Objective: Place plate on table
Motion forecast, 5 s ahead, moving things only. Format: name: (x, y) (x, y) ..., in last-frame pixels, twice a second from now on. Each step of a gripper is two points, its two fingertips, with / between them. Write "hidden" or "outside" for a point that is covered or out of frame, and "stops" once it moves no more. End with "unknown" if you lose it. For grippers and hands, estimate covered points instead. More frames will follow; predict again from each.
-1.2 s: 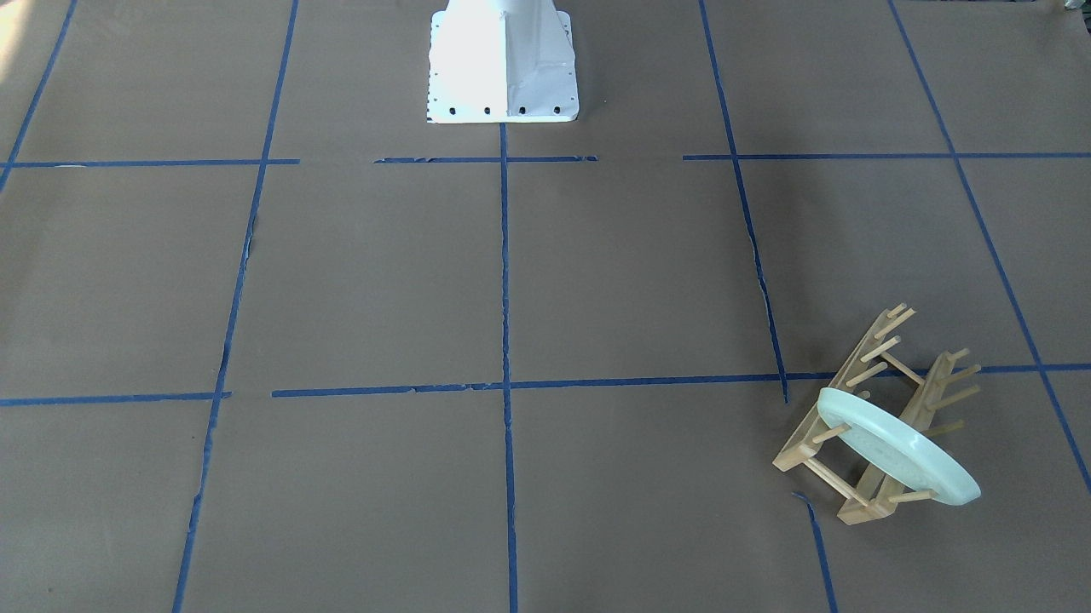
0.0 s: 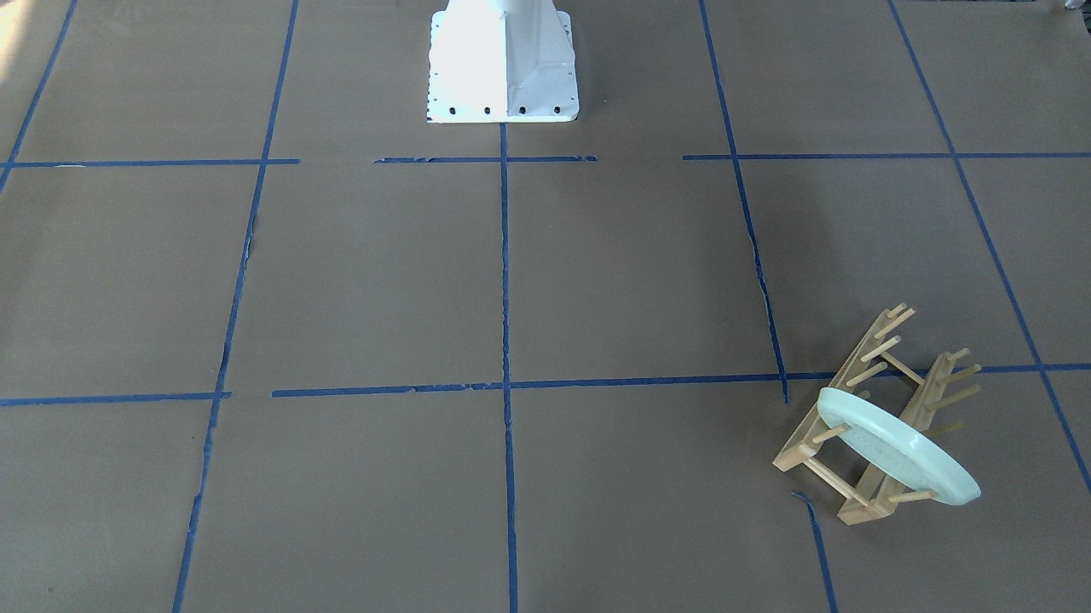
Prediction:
pale blue plate: (897, 446) (897, 446) (897, 446) (897, 446) (897, 446) (921, 442) (947, 438) (942, 425) (820, 383) (725, 343) (695, 307)
robot's left gripper: outside outside outside/(1071, 374) (991, 425)/(1005, 461) (941, 442)/(963, 488) (937, 466)/(942, 479) (990, 465)/(993, 468) (1035, 430)/(1039, 434) (814, 390)/(813, 394) (663, 341)/(659, 344) (637, 275)/(633, 277)

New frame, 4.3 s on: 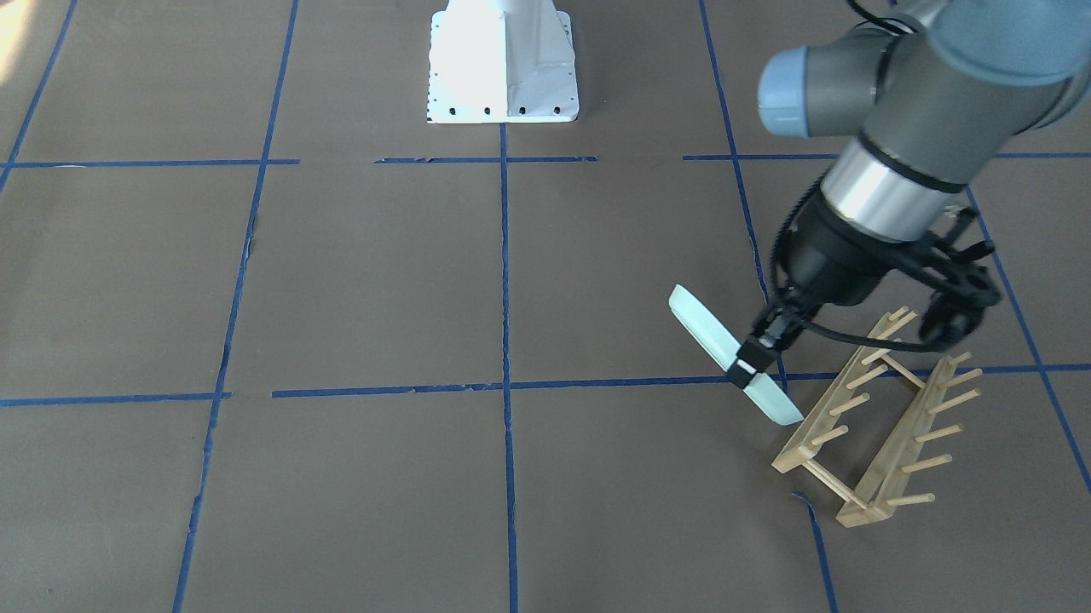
pale blue plate: (735, 354) (704, 318) (674, 282) (644, 247) stops
robot's left gripper: (693, 362)/(690, 365) (640, 290)/(636, 293) (621, 260)/(617, 262) (603, 263)/(594, 267) (618, 248)/(561, 269) (745, 263)/(669, 267) (1077, 264)/(987, 246) outside outside outside outside

